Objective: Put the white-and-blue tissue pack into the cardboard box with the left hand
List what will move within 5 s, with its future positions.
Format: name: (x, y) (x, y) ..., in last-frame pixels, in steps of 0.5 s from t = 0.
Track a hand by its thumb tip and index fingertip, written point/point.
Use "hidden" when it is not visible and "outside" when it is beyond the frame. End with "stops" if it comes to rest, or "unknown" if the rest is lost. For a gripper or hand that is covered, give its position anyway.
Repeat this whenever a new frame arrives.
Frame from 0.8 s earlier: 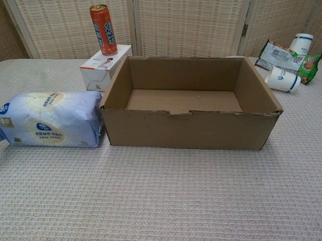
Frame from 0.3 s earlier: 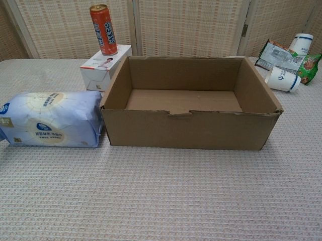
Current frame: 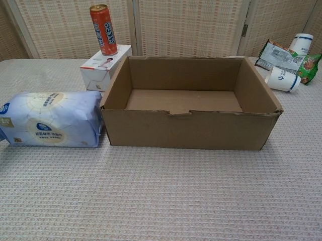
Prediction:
white-and-blue tissue pack: (51, 119) (51, 119) (51, 119) (51, 119) (51, 119) (52, 120) (44, 110) (40, 91) (50, 64) (67, 42) (123, 31)
left robot hand: outside (2, 111)/(19, 55) (29, 131)/(57, 76) (40, 132)/(69, 84) (43, 137)/(72, 92) (46, 136)/(68, 98) (36, 124)/(59, 89) (31, 103)/(57, 67) (40, 75)/(69, 38) (61, 53)/(90, 15) (115, 46)/(141, 2)

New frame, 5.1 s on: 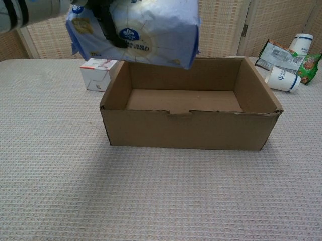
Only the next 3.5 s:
white-and-blue tissue pack: (136, 29) (178, 46) (185, 56) (187, 94) (183, 95) stops
left robot hand: (127, 45)/(152, 0) (167, 62)/(194, 14) (174, 72)/(197, 25) (179, 71)/(203, 14) (129, 42)/(154, 4) (52, 32)/(80, 0) outside outside

